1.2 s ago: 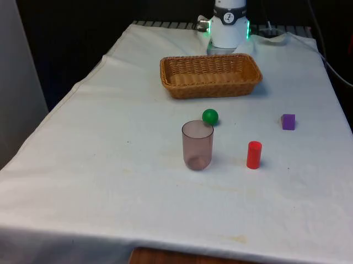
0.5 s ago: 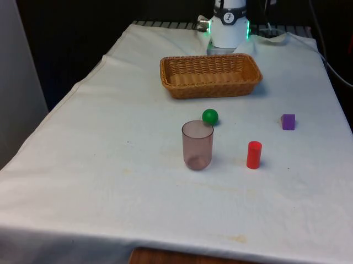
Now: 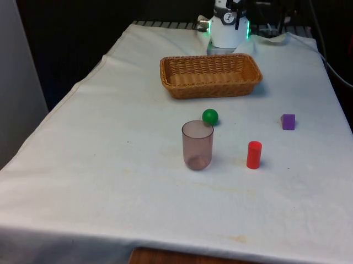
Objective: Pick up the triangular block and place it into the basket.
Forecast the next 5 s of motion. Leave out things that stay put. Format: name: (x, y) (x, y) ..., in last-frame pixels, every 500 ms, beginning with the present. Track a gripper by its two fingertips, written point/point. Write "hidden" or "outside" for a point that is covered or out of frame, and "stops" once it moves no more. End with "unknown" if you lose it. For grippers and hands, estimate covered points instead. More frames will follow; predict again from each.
purple triangular block: (288, 122) (288, 122) (288, 122) (288, 122) (288, 122) (288, 122) (287, 122) (286, 120) (289, 111) (292, 98) (291, 82)
black two-finger gripper: (237, 30)/(280, 34) (250, 47)/(292, 50) (255, 69)/(295, 72) (259, 88)/(298, 90) (262, 98)/(301, 101) (266, 109)/(304, 111) (269, 117)/(302, 119) (279, 122)/(293, 122) (281, 113)/(297, 114) (284, 100)/(300, 101) (283, 84)/(298, 85)

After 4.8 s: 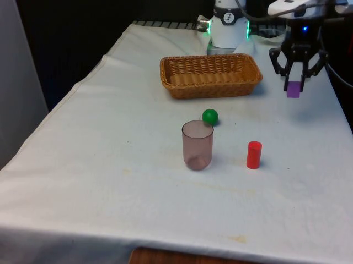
purple triangular block: (293, 89) (286, 73) (274, 61) (259, 55) (244, 54) (226, 57) (210, 60) (205, 71) (209, 73) (214, 74) (216, 80)
black two-finger gripper: (285, 91)/(301, 92) (279, 74)/(294, 75) (267, 63)/(281, 64) (252, 57)/(266, 58) (238, 57)/(250, 58) (220, 58)/(232, 61) (204, 61)/(216, 63) (197, 71)/(211, 73) (193, 72)/(216, 76) (189, 66)/(219, 71) (186, 57)/(217, 62)

